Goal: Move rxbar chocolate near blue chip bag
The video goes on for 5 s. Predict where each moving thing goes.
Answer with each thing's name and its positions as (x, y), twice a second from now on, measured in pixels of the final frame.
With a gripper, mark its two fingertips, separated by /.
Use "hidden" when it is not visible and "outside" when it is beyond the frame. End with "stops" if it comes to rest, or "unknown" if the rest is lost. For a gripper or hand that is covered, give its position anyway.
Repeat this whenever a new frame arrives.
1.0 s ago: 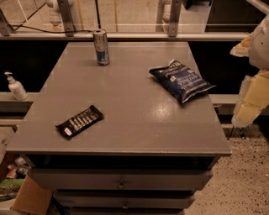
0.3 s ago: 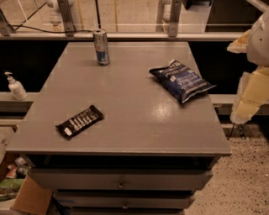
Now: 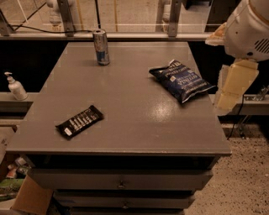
robot gripper with yellow fingers: (220, 113)/(206, 42) (189, 114)/(166, 43) (158, 125)/(129, 58) (145, 133)/(114, 67) (138, 133)/(105, 69) (121, 129)/(85, 69) (112, 128)/(79, 73) (106, 128)/(79, 79) (101, 129)/(80, 85) (101, 125)/(88, 97) (99, 121)/(92, 105)

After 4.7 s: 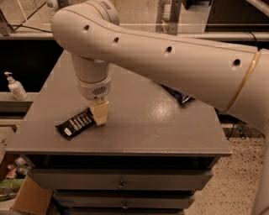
black rxbar chocolate bar: (80, 122) (79, 123) (86, 123) (103, 121) (129, 110) (151, 101) (166, 101) (178, 104) (184, 104) (187, 106) (187, 112)
robot gripper with yellow fingers: (100, 124)/(91, 101) (98, 119)/(93, 107) (103, 115)/(99, 107) (115, 109)/(112, 102) (137, 94)/(134, 89) (160, 88)/(157, 82) (178, 89)/(175, 83) (192, 94)/(190, 87) (199, 95)/(196, 89) (202, 99)/(199, 86) (202, 108)/(196, 75)

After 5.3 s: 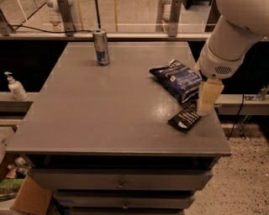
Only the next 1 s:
robot gripper with yellow fingers: (202, 114)/(195, 68) (207, 116)/(200, 65) (213, 118)/(205, 62)

